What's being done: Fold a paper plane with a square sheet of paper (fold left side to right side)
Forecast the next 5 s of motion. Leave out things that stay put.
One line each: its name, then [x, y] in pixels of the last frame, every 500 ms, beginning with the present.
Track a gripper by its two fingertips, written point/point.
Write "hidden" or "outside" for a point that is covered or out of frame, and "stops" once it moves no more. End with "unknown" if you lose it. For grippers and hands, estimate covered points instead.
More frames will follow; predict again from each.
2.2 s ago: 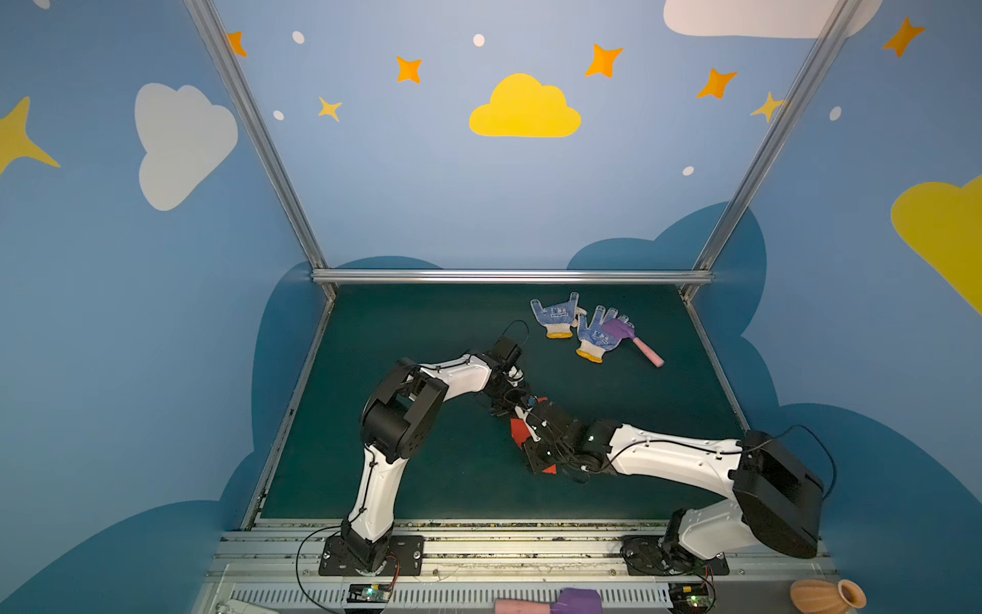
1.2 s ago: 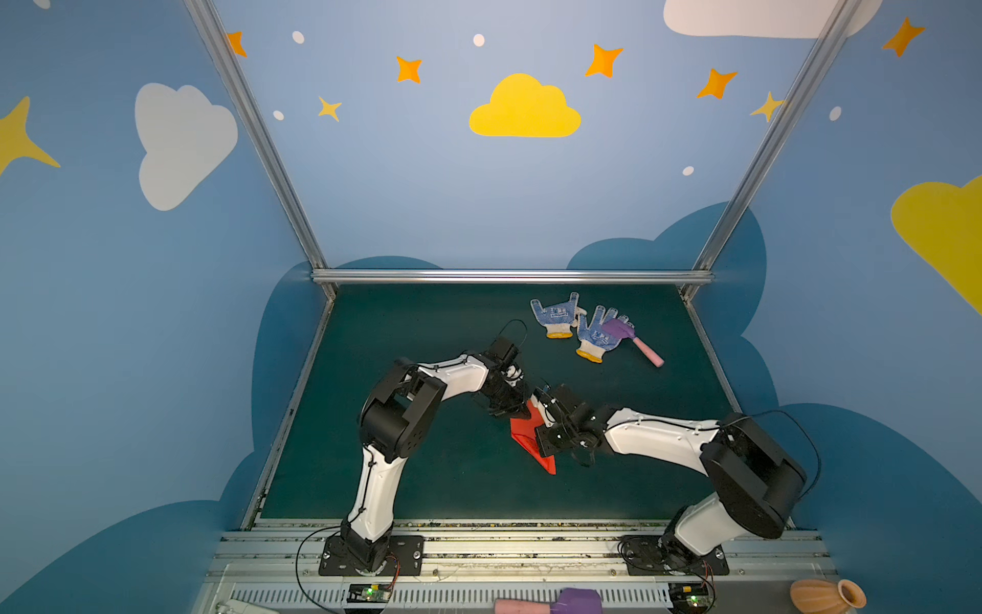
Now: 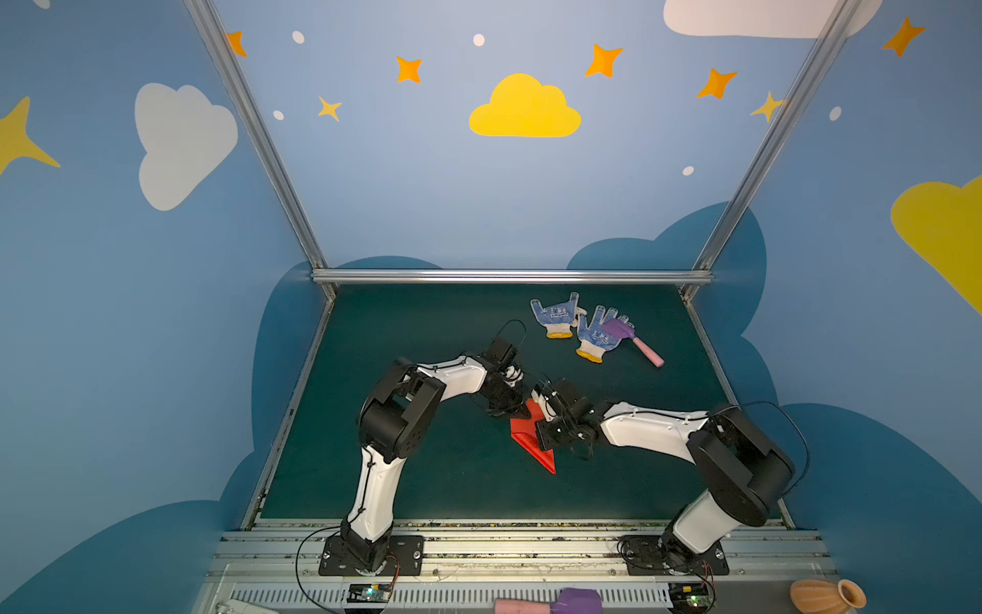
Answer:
left gripper: [523, 418]/[528, 414] [517, 412]/[522, 409] [508, 423]/[513, 420] [514, 431]/[518, 428] [520, 440]/[525, 437] stops
right gripper: [542, 447]/[545, 450] [542, 447]/[545, 450] [542, 447]/[545, 450] [542, 447]/[545, 450] [542, 447]/[545, 450] [539, 444]/[545, 450] [535, 440]/[548, 452] [540, 444]/[550, 456] [539, 451]/[549, 462] [540, 458]/[550, 468] [550, 468]/[562, 479]

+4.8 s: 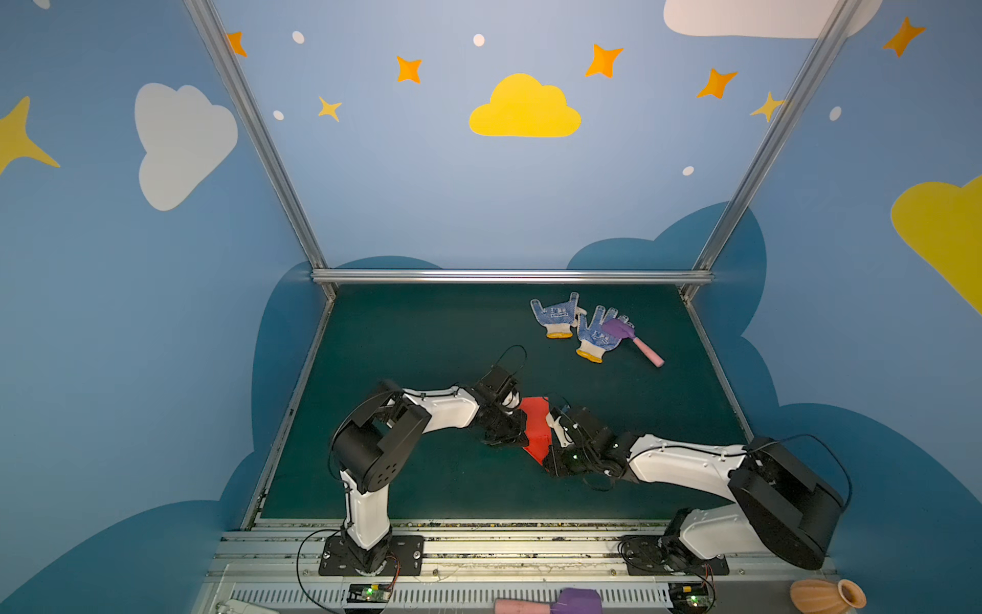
left gripper: [525, 445]/[529, 442] [525, 445]/[529, 442] [525, 445]/[529, 442] [525, 444]/[529, 441] [532, 446]/[537, 443] [532, 450]/[537, 447] [522, 445]/[526, 442] [506, 437]/[511, 433] [506, 435]/[510, 432] [519, 439]/[524, 436] [521, 441]/[525, 438]
right gripper: [543, 464]/[555, 474] [565, 478]/[575, 489] [555, 464]/[565, 475] [543, 459]/[552, 468] stops

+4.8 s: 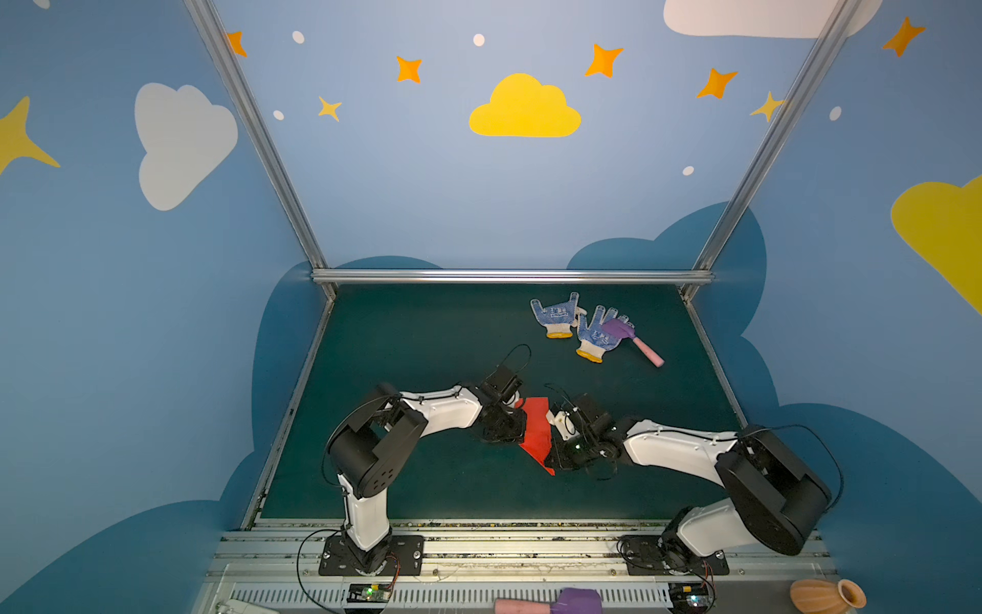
right gripper: [545, 459]/[552, 468] [536, 447]/[547, 456] [534, 452]/[544, 459] [547, 466]/[557, 473] [553, 463]/[563, 471] [547, 442]/[556, 450] [543, 437]/[551, 444] stops

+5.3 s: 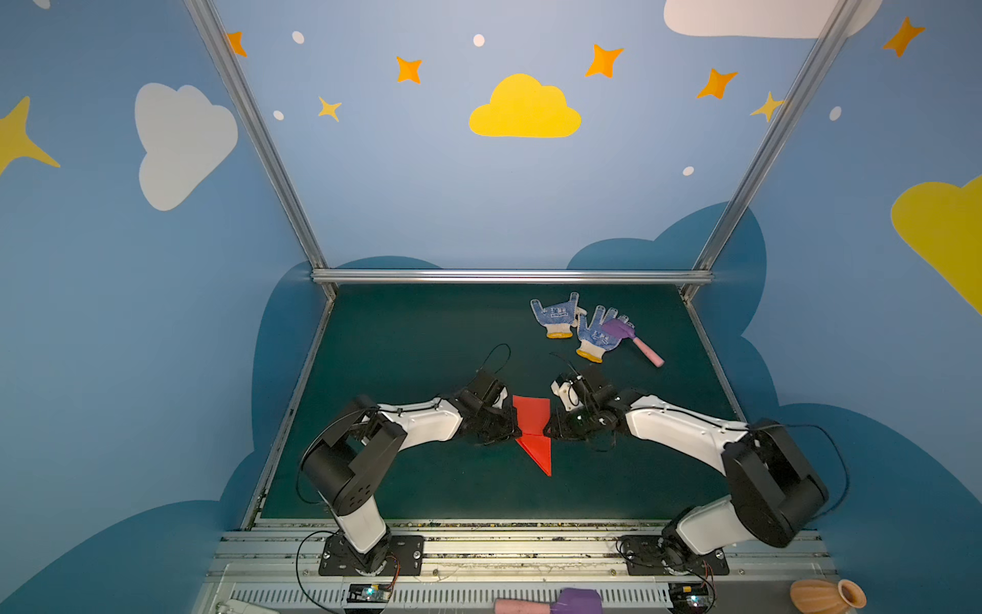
right gripper: [543, 431]/[552, 439] [540, 431]/[551, 441] [523, 453]/[539, 467] [522, 458]/[535, 474] [524, 456]/[535, 475] stops

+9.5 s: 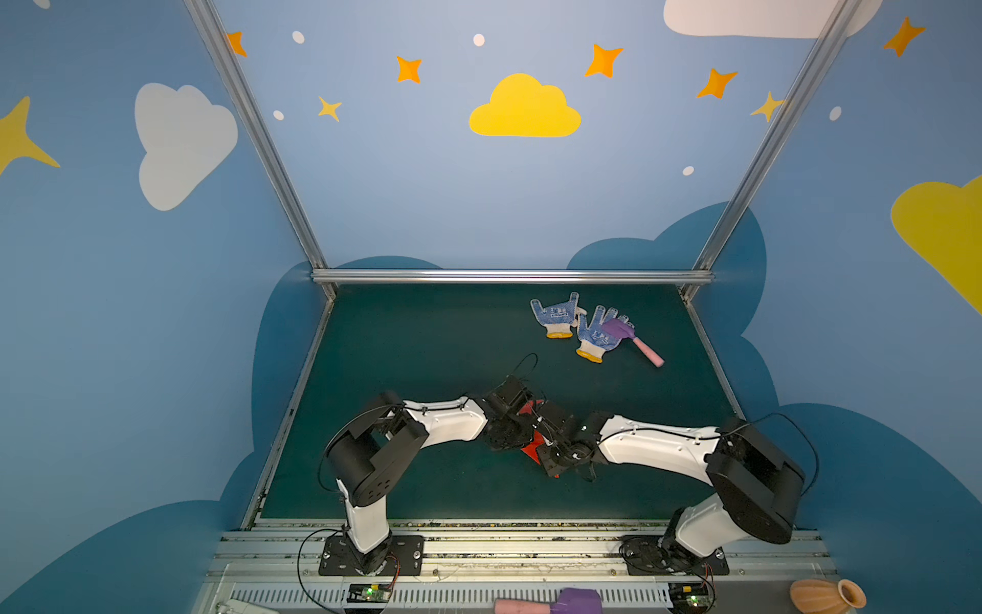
right gripper: [539, 453]/[551, 476] [543, 455]/[553, 468] [546, 457]/[553, 461] [546, 457]/[552, 461] [545, 457]/[551, 461] [545, 457]/[551, 461] [545, 457]/[551, 461] [542, 456]/[548, 459] [549, 452]/[555, 457] stops

